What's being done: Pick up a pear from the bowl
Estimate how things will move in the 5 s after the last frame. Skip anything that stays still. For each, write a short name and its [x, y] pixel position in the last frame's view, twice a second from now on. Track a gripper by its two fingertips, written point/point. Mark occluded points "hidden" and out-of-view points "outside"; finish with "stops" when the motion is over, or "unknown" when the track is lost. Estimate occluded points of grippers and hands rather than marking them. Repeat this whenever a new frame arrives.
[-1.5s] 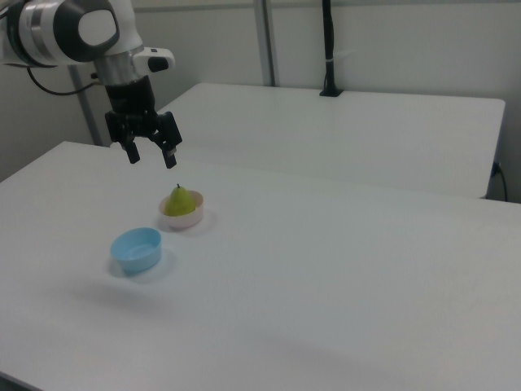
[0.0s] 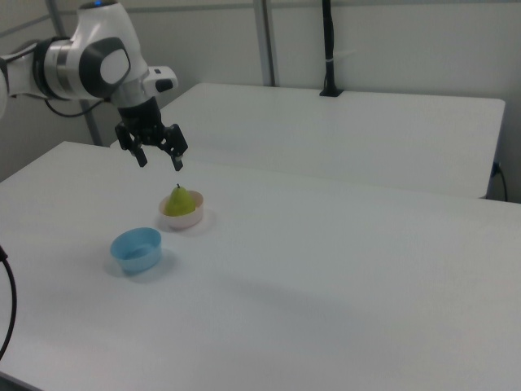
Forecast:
green pear: [180, 204] [180, 204] [180, 204] [180, 204] [180, 203] [185, 190] [190, 177] [233, 186] [261, 200] [272, 216] [273, 218]
gripper: [179, 168]/[147, 165] [184, 190]/[153, 188] [186, 205]/[157, 203] [189, 203]/[162, 201] [190, 206]/[168, 205] [189, 197]/[168, 195] [197, 178]/[175, 177] [244, 188]/[221, 187] [276, 205]/[252, 203] [283, 218]/[259, 215] [284, 204]/[253, 202]

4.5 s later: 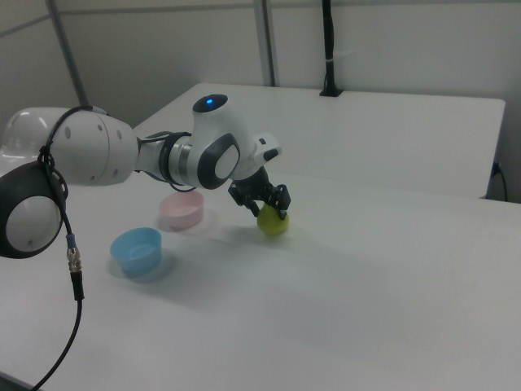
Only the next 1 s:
gripper: [283, 217]/[259, 215] [282, 200]/[251, 198] [230, 166]/[196, 163]

